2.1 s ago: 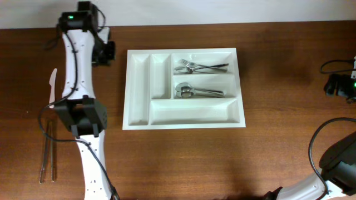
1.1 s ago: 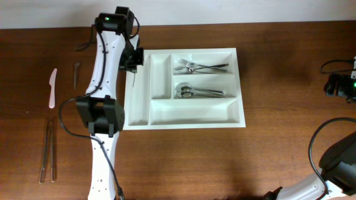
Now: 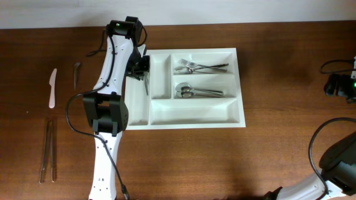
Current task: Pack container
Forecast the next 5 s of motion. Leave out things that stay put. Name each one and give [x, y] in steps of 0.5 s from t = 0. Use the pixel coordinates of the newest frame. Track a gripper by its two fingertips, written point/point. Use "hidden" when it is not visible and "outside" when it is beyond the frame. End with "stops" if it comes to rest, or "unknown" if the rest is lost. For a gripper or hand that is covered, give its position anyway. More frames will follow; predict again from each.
robot's left gripper: [142, 80]/[143, 80] [139, 75]/[146, 74] [98, 70]/[122, 65] [60, 78]/[83, 68] [52, 66]/[77, 59] [62, 74]/[86, 69] [71, 77]/[94, 73] stops

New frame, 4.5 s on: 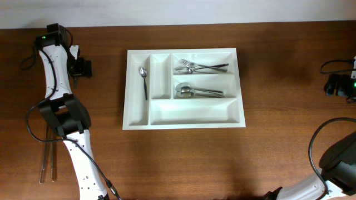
small metal teaspoon: [76, 75] [76, 75] [76, 75] [77, 75] [80, 74] [81, 74] [88, 69] [115, 62] [141, 55] [144, 66] [142, 75]
robot's left gripper: [67, 79]/[91, 77] [69, 78]/[92, 75] [73, 78]/[91, 75] [78, 77]/[87, 76] [82, 76]/[83, 76] [82, 77]/[82, 77] [90, 71]/[90, 71] [119, 57]/[119, 57] [145, 56]/[145, 56] [148, 69]/[148, 69] [144, 75]/[144, 75]

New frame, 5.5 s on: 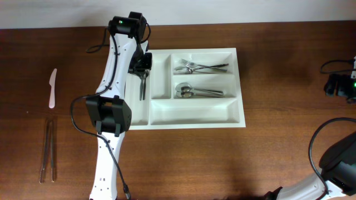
robot's left gripper: [142, 76]/[144, 76] [122, 68]/[146, 69] [70, 55]/[99, 52] [47, 74]/[76, 72] [44, 90]/[71, 87] [44, 89]/[70, 86] [37, 91]/[63, 87] [43, 95]/[68, 91] stops

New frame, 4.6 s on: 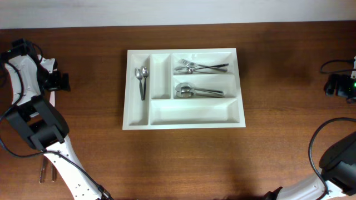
pale pink plastic knife: [53, 88] [53, 88] [53, 88] [53, 88] [53, 88] [53, 88] [54, 88] [54, 88] [51, 76] [79, 57] [128, 55]
robot's left gripper: [46, 94]/[70, 90] [43, 96]/[67, 91] [43, 97]/[67, 92] [45, 99]/[69, 93] [44, 99]/[68, 94] [50, 97]/[62, 95] [54, 96]/[58, 95] [55, 96]/[57, 96] [49, 84]/[52, 84] [76, 64]/[79, 64] [135, 62]/[138, 62]

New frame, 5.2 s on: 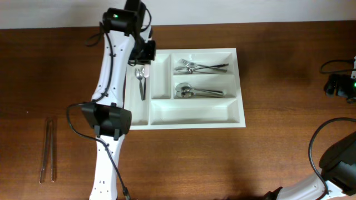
pale pink plastic knife: [148, 57] [154, 65] [160, 73] [161, 76] [162, 78] stops
robot's left gripper: [148, 64]/[151, 64] [159, 71]/[162, 71] [159, 80]/[161, 80] [159, 82]/[162, 82] [159, 81]/[163, 81] [153, 75]/[166, 74] [108, 60]/[130, 59] [87, 56]/[118, 54] [57, 98]/[89, 90] [59, 127]/[89, 119] [59, 129]/[88, 121]

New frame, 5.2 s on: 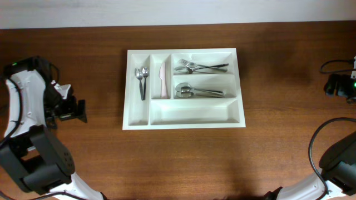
robot's left gripper: [58, 128]/[87, 122] [26, 129]/[56, 120] [21, 140]/[51, 130] [31, 151]/[59, 143] [29, 149]/[58, 145] [32, 145]/[60, 144] [38, 150]/[65, 147] [42, 152]/[69, 149] [38, 155]/[65, 149] stops

